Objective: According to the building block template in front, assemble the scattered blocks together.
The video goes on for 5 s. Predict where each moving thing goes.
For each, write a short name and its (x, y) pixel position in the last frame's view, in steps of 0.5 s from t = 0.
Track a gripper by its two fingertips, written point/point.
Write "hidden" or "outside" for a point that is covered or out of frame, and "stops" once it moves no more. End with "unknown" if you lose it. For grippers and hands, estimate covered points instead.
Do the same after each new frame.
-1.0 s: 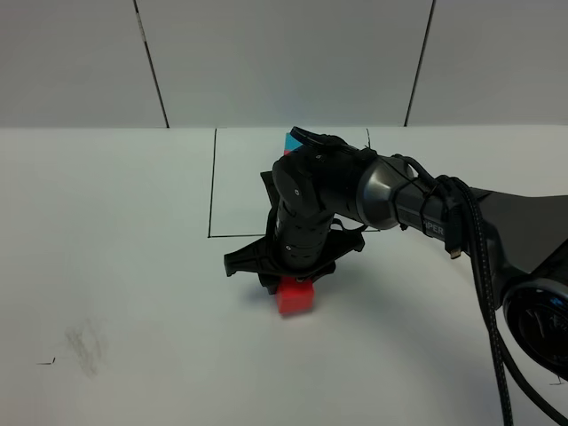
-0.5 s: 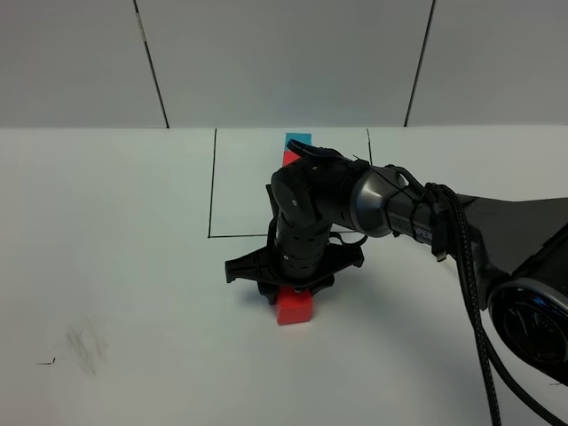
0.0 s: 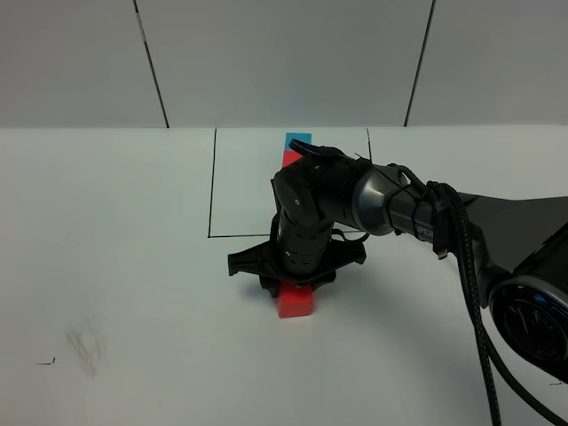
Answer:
black robot gripper: (275, 296)/(314, 290) (277, 297)/(315, 291) (277, 297)/(315, 291) (276, 298)/(316, 291) (268, 299)/(319, 291) (256, 301)/(323, 290) (259, 289)/(330, 273) (265, 210)/(342, 191) (360, 142)/(438, 111) (448, 92)/(525, 59) outside

